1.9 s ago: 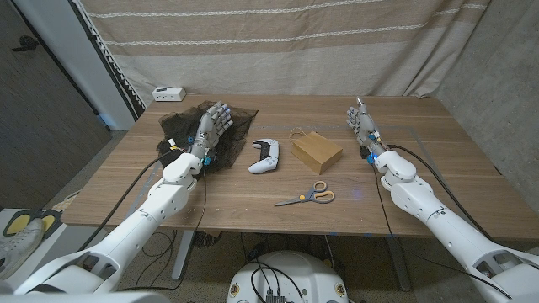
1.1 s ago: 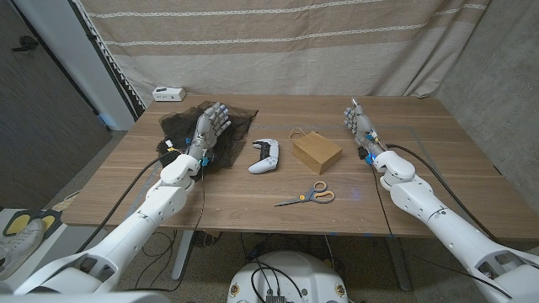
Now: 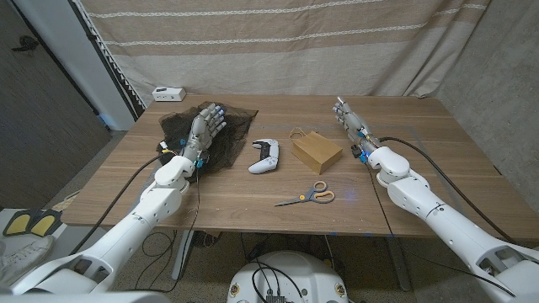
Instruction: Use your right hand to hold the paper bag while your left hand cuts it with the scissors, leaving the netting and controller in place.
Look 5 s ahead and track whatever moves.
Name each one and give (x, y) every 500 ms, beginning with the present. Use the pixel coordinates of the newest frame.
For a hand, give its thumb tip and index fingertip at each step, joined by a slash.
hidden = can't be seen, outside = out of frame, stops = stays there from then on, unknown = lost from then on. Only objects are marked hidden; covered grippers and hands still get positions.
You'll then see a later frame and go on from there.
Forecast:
right robot hand: (339, 98)/(335, 105) (334, 96)/(331, 104) (331, 98)/(329, 104) (329, 100)/(327, 104) (326, 101)/(325, 103) (321, 103)/(321, 100) (317, 105)/(317, 98) (313, 108)/(313, 98) (312, 112)/(311, 100) (310, 117)/(308, 101) (307, 124)/(307, 105)

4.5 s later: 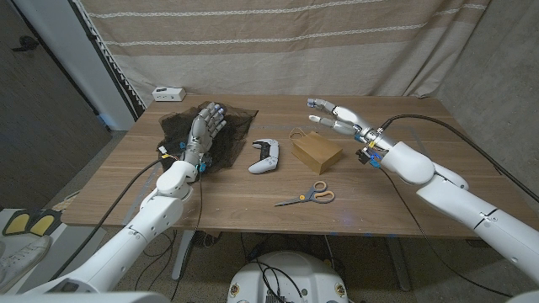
left robot hand: (212, 103)/(218, 106) (212, 104)/(218, 107) (212, 105)/(217, 108) (211, 107)/(217, 109) (210, 108)/(216, 110) (209, 109)/(215, 111) (211, 110)/(217, 113) (213, 112)/(219, 114) (214, 113)/(219, 116) stops
right robot hand: (310, 117)/(308, 101) (307, 124)/(307, 105) (305, 132)/(305, 109) (303, 139)/(303, 113) (301, 145)/(300, 118) (299, 152)/(298, 123) (299, 157)/(297, 128) (298, 162)/(296, 133) (298, 167)/(293, 137) (299, 172)/(293, 142) (300, 178)/(291, 150)

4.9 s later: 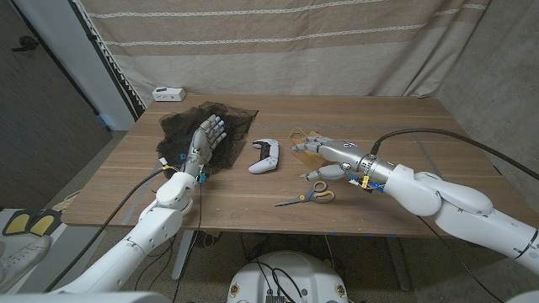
right robot hand: (300, 177)/(291, 149) (300, 181)/(291, 154) (301, 185)/(291, 159) (302, 189)/(291, 163) (302, 192)/(289, 165) (301, 196)/(288, 168) (300, 198)/(290, 171) (301, 200)/(290, 174) (302, 203)/(289, 177) (303, 205)/(289, 180) (303, 207)/(288, 183)

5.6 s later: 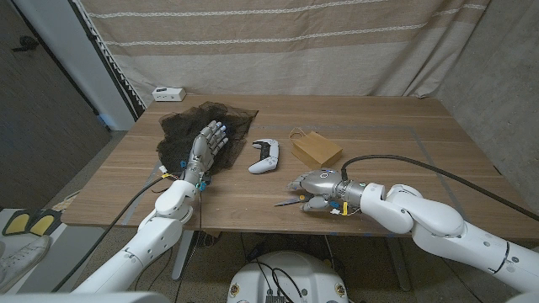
right robot hand: (302, 209)/(289, 187) (302, 210)/(288, 189) (302, 210)/(287, 191) (302, 209)/(286, 193) (301, 206)/(285, 194) (299, 204)/(283, 194) (297, 203)/(280, 193) (296, 202)/(280, 192) (298, 203)/(282, 192) (299, 201)/(282, 189) (298, 194)/(280, 179)

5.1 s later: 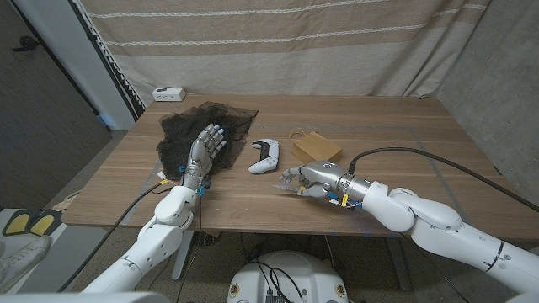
scissors with grey and orange handles: (308, 189) (308, 183) (307, 178) (307, 172) (306, 165) (305, 159) (303, 152) (305, 144) (305, 136) (305, 126) (306, 117)
left robot hand: (211, 125)/(217, 126) (212, 125)/(218, 126) (212, 124)/(219, 125) (212, 122)/(219, 124) (211, 119)/(218, 121) (211, 117)/(217, 118) (212, 114)/(218, 116) (215, 111)/(220, 113) (218, 107)/(223, 109) (221, 103)/(227, 106) (221, 100)/(228, 103)
right robot hand: (298, 193)/(280, 178) (296, 187)/(279, 170) (296, 180)/(279, 162) (297, 173)/(280, 153) (296, 165)/(280, 144) (294, 157)/(281, 134) (293, 149)/(284, 124) (295, 140)/(289, 115) (296, 130)/(292, 104) (298, 120)/(296, 94) (301, 109)/(300, 85)

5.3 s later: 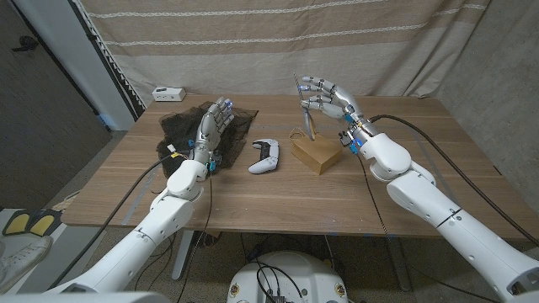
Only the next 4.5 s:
scissors with grey and orange handles: (307, 112) (309, 107) (310, 103) (311, 101) stops
left robot hand: (221, 98)/(228, 101) (225, 96)/(232, 100) (230, 96)/(237, 99) (238, 99)/(245, 101) (248, 102)/(253, 103) (255, 104)/(262, 104) (261, 104)/(268, 104) (266, 107)/(273, 105) (272, 110)/(278, 107) (277, 114)/(283, 109)
right robot hand: (302, 104)/(302, 79) (306, 98)/(308, 74) (308, 94)/(312, 72) (310, 92)/(315, 71) (311, 91)/(317, 70) (313, 89)/(320, 69) stops

